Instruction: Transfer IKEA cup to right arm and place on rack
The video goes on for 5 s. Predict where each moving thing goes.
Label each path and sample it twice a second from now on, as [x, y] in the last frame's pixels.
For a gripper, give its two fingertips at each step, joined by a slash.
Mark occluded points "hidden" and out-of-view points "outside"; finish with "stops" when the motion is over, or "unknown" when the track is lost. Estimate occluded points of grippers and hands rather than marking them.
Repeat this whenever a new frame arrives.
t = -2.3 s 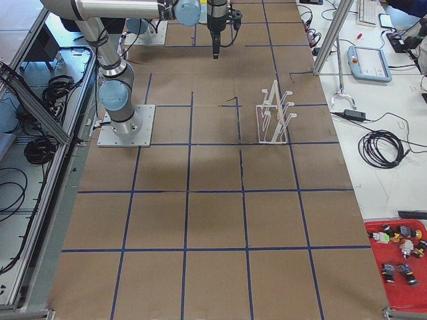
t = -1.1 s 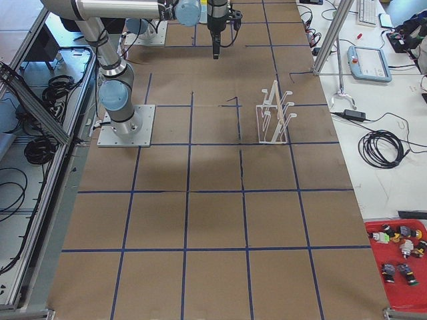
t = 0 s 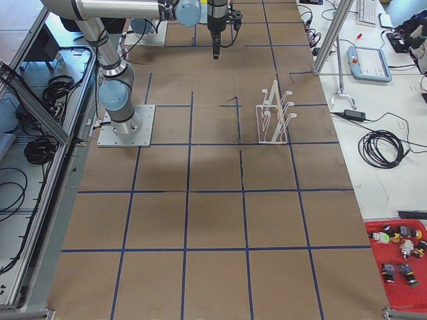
robot's left gripper: outside outside outside outside outside/[227, 2] [227, 3]/[227, 10] [227, 8]/[227, 16] [227, 9]/[227, 16] [226, 12]/[226, 16] [226, 11]/[226, 11] outside
robot's right gripper: [216, 46]/[216, 59] [218, 45]/[218, 58] [223, 48]/[223, 61] [226, 50]/[225, 63] [236, 45]/[231, 60] [243, 40]/[237, 57] [241, 27]/[236, 46] [242, 18]/[236, 38] [241, 12]/[234, 32] [239, 9]/[232, 28] [239, 5]/[231, 24]

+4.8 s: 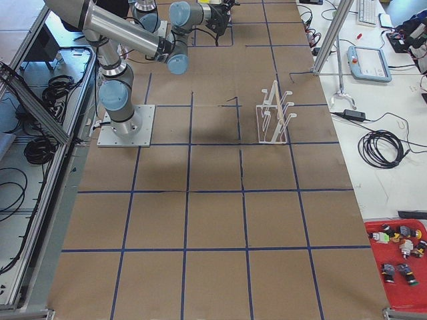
white cup: hidden hidden hidden hidden [252, 0] [245, 5] [237, 11] [235, 13] [234, 15] stops
robot's left gripper: [225, 1]/[225, 1] outside outside outside outside [235, 7]/[235, 7] [230, 11]/[230, 11] [226, 13]/[226, 13] stops
robot's right gripper: [239, 6]/[232, 26] [239, 6]/[230, 22] [238, 10]/[228, 25] [239, 14]/[232, 32] [239, 14]/[232, 32] [239, 15]/[232, 33] [240, 20]/[231, 37] [237, 21]/[227, 36] [236, 16]/[226, 30] [237, 14]/[227, 29] [240, 13]/[229, 28]

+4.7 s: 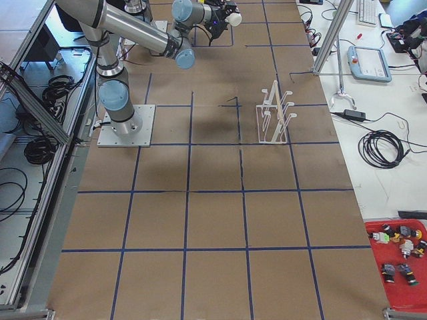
white cup: [234, 17] [235, 17] [235, 17] [235, 17] [236, 17] [236, 17] [236, 17] [236, 17] [236, 17] [244, 24] [254, 34]
robot's left gripper: [225, 14]/[225, 14] [225, 14]/[225, 14] [225, 14]/[225, 14] [225, 14]/[225, 14] [225, 14]/[225, 14] [226, 13]/[225, 14] [227, 12]/[225, 13] [229, 11]/[221, 13] [235, 3]/[221, 8] outside outside
robot's right gripper: [238, 14]/[228, 28] [241, 13]/[231, 27] [244, 12]/[233, 26] [243, 13]/[232, 27] [243, 14]/[233, 27] [243, 14]/[234, 26] [243, 13]/[235, 24] [243, 13]/[235, 24] [243, 14]/[235, 24] [245, 14]/[237, 25] [260, 25]/[254, 39]

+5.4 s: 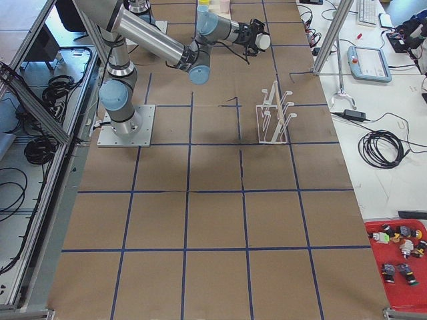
white cup: [262, 41] [285, 52] [296, 61] [298, 70] [296, 79] [292, 89] [288, 97] stops
robot's left gripper: outside outside outside outside outside outside outside outside/[205, 0] [206, 4]/[205, 10] [205, 8]/[205, 15] [205, 10]/[204, 16]
robot's right gripper: [270, 37]/[266, 51] [292, 44]/[292, 58] [306, 55]/[309, 66] [305, 66]/[308, 76] [302, 74]/[304, 84] [301, 80]/[303, 90] [299, 78]/[302, 92] [299, 77]/[302, 91] [301, 63]/[305, 78] [301, 47]/[305, 62] [288, 14]/[291, 34]

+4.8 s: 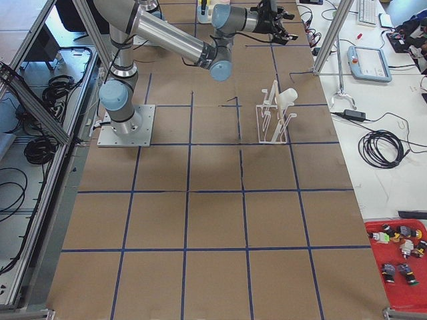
light blue cup: [203, 14] [203, 14] hidden hidden hidden hidden hidden hidden hidden [251, 4] [239, 11]
robot's left gripper: [205, 9]/[204, 16] [205, 9]/[204, 16] [205, 13]/[204, 14] [207, 7]/[207, 7] outside outside outside outside outside [246, 1]/[246, 1] [233, 12]/[233, 12]
robot's right gripper: [293, 19]/[296, 38] [285, 14]/[287, 34] [281, 17]/[280, 39] [279, 19]/[276, 41] [279, 19]/[273, 41] [273, 20]/[265, 40] [264, 17]/[255, 36] [259, 19]/[251, 37] [260, 21]/[250, 38] [259, 25]/[248, 41] [255, 23]/[243, 38]

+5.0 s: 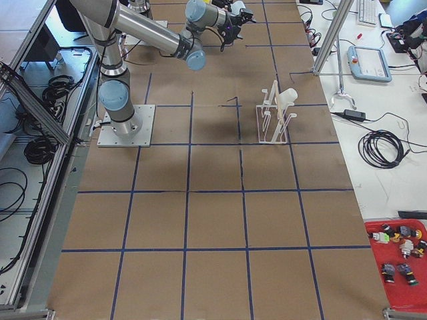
light blue cup: [239, 11] [237, 14] [236, 17] [235, 19] stops
robot's left gripper: [234, 12]/[234, 12] [227, 18]/[227, 19] stops
robot's right gripper: [255, 24]/[244, 38] [252, 21]/[240, 35] [250, 23]/[238, 37] [244, 23]/[232, 37] [243, 21]/[230, 35] [241, 18]/[228, 31] [242, 17]/[230, 31] [243, 17]/[231, 30] stops

